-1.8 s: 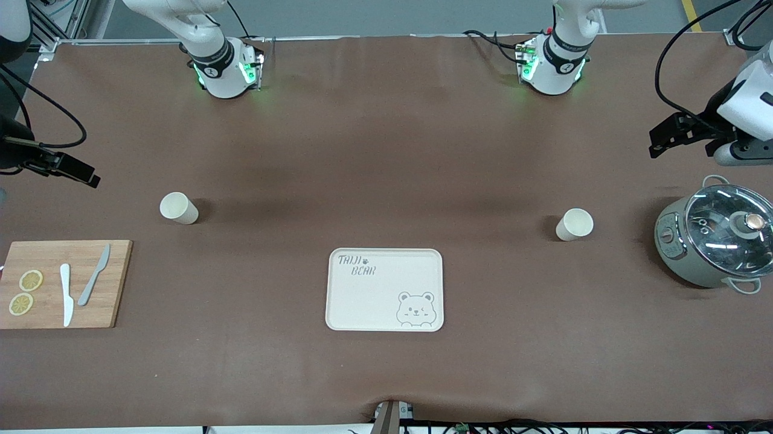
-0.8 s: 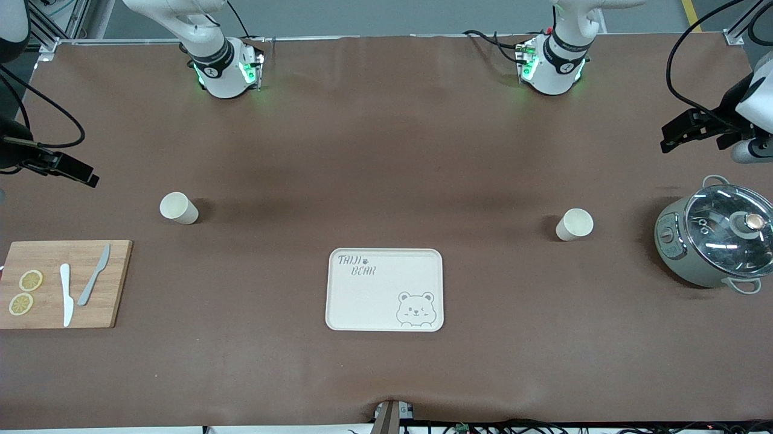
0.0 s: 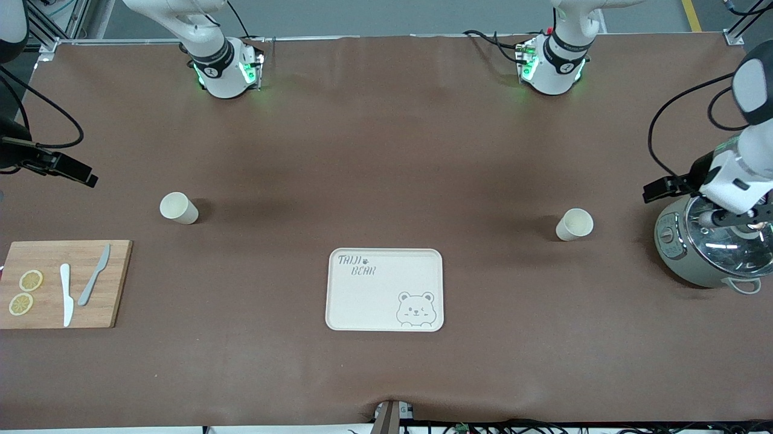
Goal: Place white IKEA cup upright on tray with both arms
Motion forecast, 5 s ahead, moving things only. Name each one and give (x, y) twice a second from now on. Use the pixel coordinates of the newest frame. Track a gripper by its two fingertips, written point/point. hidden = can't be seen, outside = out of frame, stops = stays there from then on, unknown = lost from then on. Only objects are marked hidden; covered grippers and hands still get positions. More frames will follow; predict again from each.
white cup: (575, 224) (575, 224) (575, 224) (575, 224) (573, 225) (553, 233) (509, 248) (464, 262) (431, 269) (419, 270) (419, 270)
robot's left gripper: (647, 199)/(689, 194) (610, 214)/(647, 211) (583, 222)/(615, 220) (577, 223)/(599, 222) (584, 225)/(585, 225) (567, 235)/(568, 235) (518, 242)/(519, 242) (475, 263)/(476, 263) (437, 266)/(438, 265) (428, 267)/(430, 267) (420, 278)/(442, 268)
robot's right gripper: (50, 171)/(93, 182) (49, 171)/(93, 182) (49, 171)/(93, 182) (48, 171)/(91, 183) (46, 173)/(89, 184) (54, 186)/(96, 198) (47, 190)/(87, 203) (75, 197)/(113, 209) (99, 204)/(133, 209) (133, 197)/(163, 201) (140, 198)/(168, 202)

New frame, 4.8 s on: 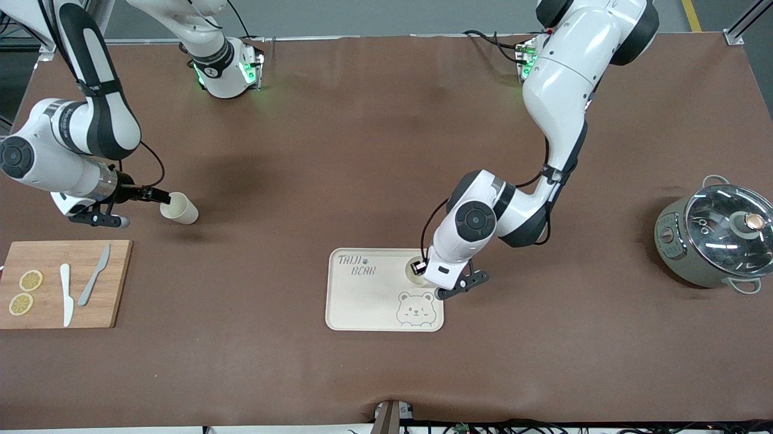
white cup: (179, 209) (180, 207) (181, 206) (178, 207) (181, 215) (210, 227) (261, 245) (306, 258) (346, 267) stops
robot's left gripper: (423, 271)/(435, 266) (436, 286)/(468, 271) (510, 279)/(548, 264) (588, 242)/(632, 228) (641, 201)/(691, 191) (658, 157)/(710, 152) (669, 138)/(722, 135) (656, 134)/(708, 132) (646, 135)/(697, 132) stops
robot's right gripper: (137, 197)/(167, 200) (144, 198)/(170, 201) (162, 201)/(172, 202) (167, 203)/(168, 203) (164, 208)/(166, 209) (194, 218)/(195, 219) (252, 236)/(253, 237) (316, 252)/(317, 253) (344, 258)/(344, 259) (346, 256)/(347, 258) (337, 248)/(351, 269)

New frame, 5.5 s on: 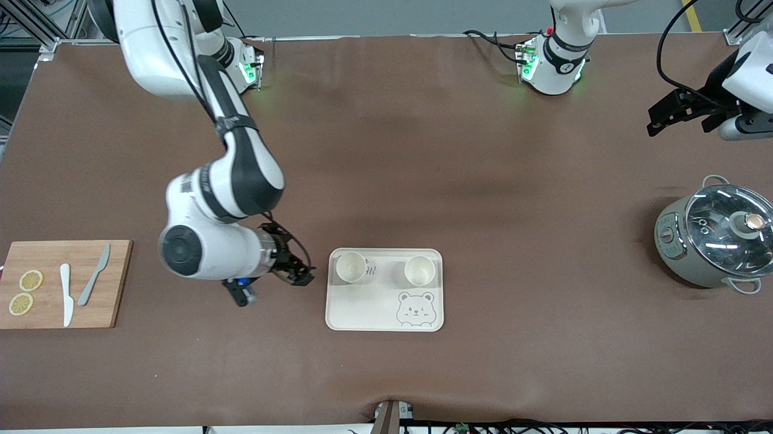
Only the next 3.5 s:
robot's left gripper: (651, 133)/(701, 129) (655, 131)/(706, 127) (656, 129)/(708, 126) (657, 128)/(708, 124) (665, 118)/(716, 113) stops
robot's right gripper: (293, 239)/(314, 268) (201, 225)/(225, 258) (128, 188)/(161, 211) (35, 171)/(77, 180) (8, 162)/(57, 163) (20, 151)/(70, 152) (18, 150)/(69, 150) (13, 149)/(64, 150)

